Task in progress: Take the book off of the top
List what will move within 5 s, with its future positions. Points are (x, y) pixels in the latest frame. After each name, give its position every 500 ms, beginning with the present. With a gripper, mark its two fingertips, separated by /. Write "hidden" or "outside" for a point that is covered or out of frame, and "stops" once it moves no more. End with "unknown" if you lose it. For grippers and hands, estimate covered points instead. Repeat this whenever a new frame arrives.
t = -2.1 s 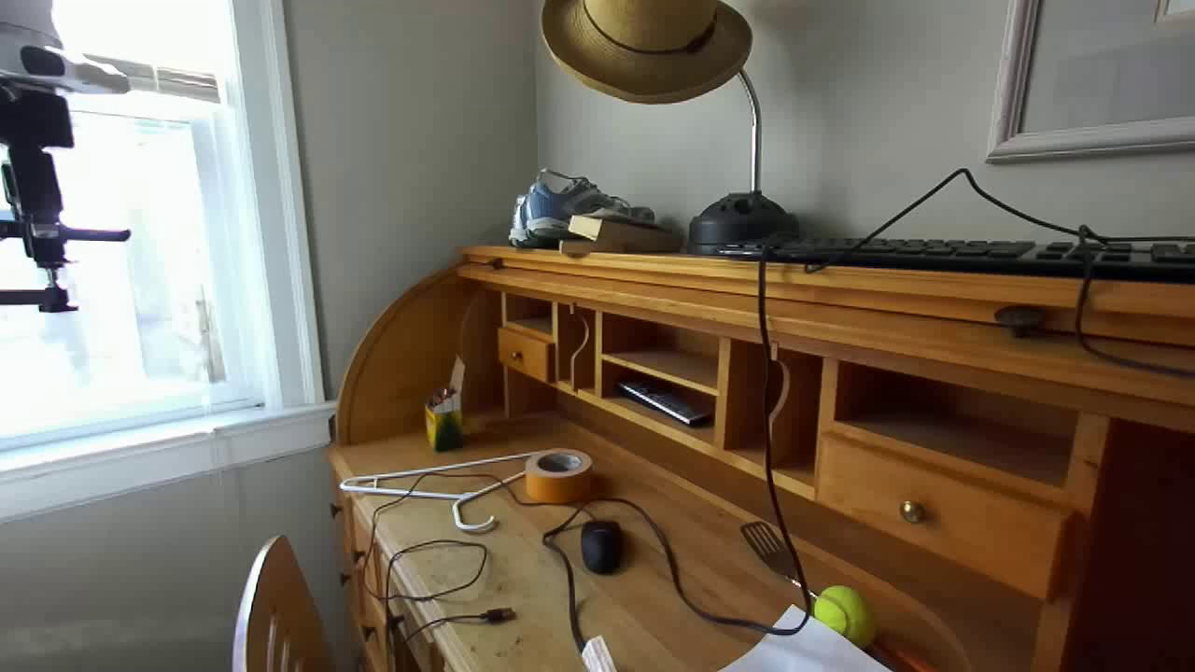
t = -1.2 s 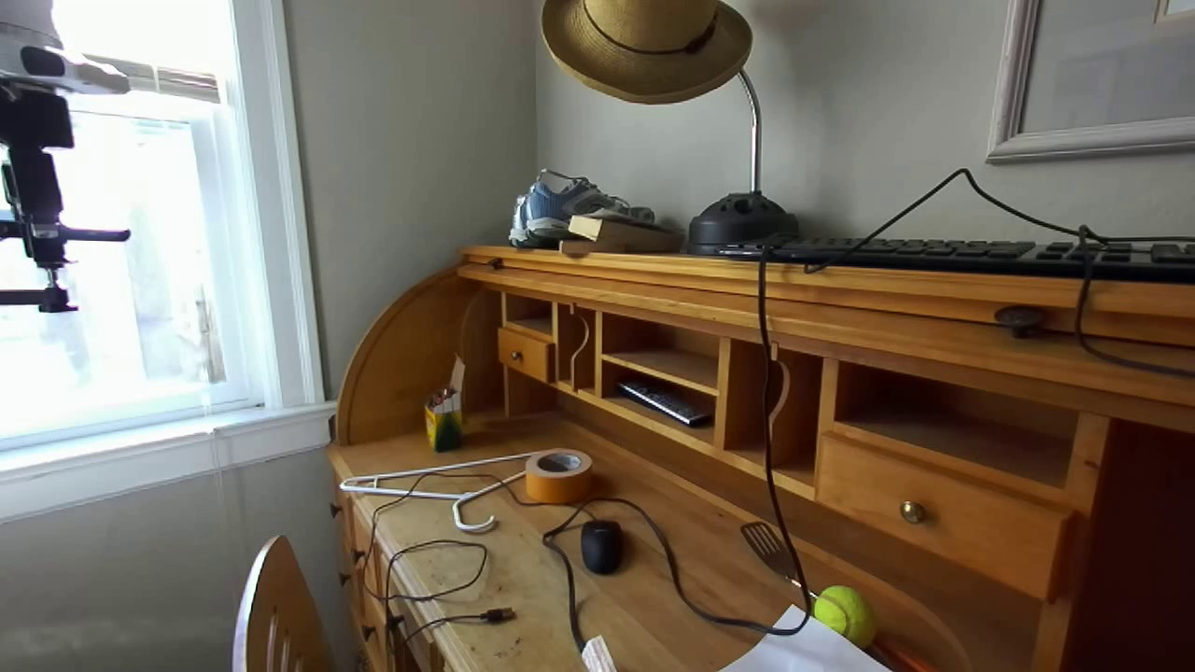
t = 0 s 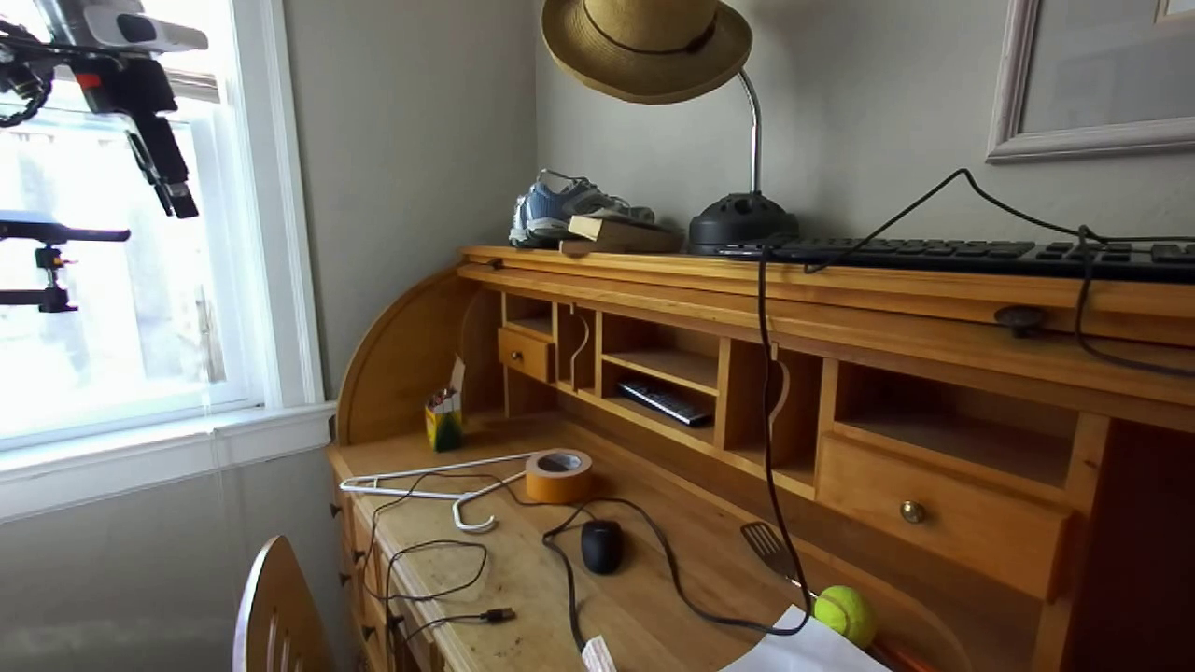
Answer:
gripper: (188, 219)/(178, 217) (267, 202)/(257, 199) (321, 186)/(323, 176) (365, 183)/(382, 162) (394, 186)/(424, 157) (396, 184)/(429, 154) (432, 195)/(472, 165) (483, 211)/(525, 178) (541, 217)/(576, 177) (568, 231)/(598, 188) (578, 235)/(605, 191)

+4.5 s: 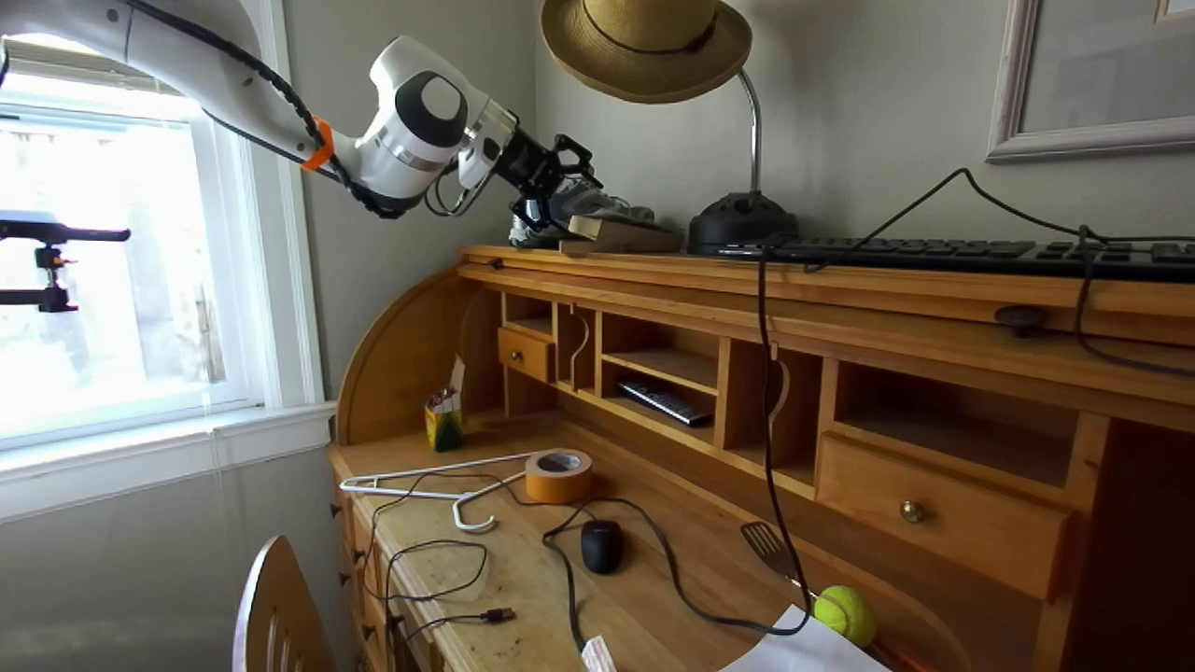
paperback book: (625, 233) (628, 233) (632, 234) (638, 235) (639, 231) (630, 198) (586, 183) (523, 164) (470, 189) (477, 228) (483, 266)
gripper: (569, 232)/(599, 189) (579, 235)/(605, 191) (588, 237)/(611, 191) (602, 235)/(613, 212) (601, 231)/(608, 216) (582, 189)/(588, 174) (539, 170)/(547, 155) (452, 143)/(464, 129) (410, 177)/(423, 164) (426, 247)/(437, 233) (431, 251)/(441, 237)

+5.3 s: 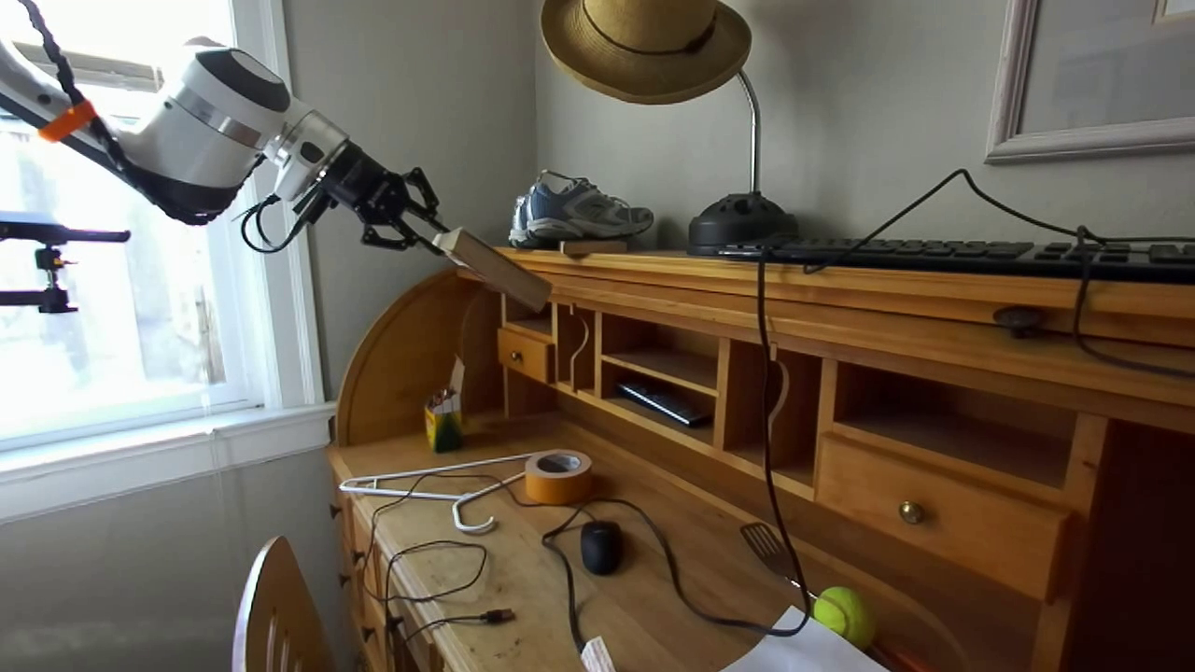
paperback book: (493, 269) (491, 283) (485, 293) (482, 302) (483, 322) (494, 340) (509, 345) (517, 363) (519, 376) (518, 385) (523, 386)
gripper: (442, 251)/(452, 237) (439, 269)/(449, 255) (434, 279)/(443, 264) (431, 286)/(440, 272) (433, 305)/(441, 290) (444, 328)/(453, 314) (464, 327)/(472, 313) (472, 350)/(480, 335) (476, 359)/(484, 345) (473, 374)/(481, 360) (481, 377)/(488, 363)

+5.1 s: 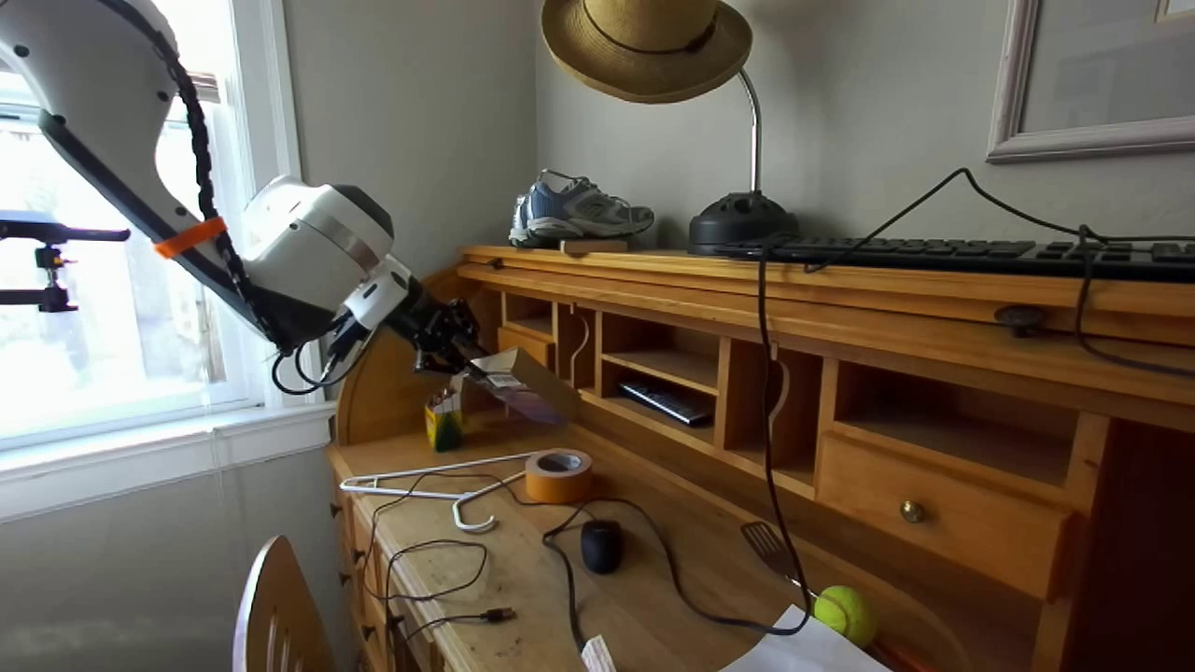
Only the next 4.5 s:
paperback book: (525, 386) (530, 386) (536, 394) (541, 402) (546, 406) (554, 411) (555, 427) (553, 449) stops
gripper: (483, 376)/(490, 362) (488, 376)/(493, 363) (490, 386)/(493, 372) (498, 402)/(501, 388) (499, 403)/(502, 389) (515, 416)/(517, 402) (524, 434)/(526, 420) (521, 468)/(525, 437) (503, 484)/(514, 437) (457, 452)/(467, 411)

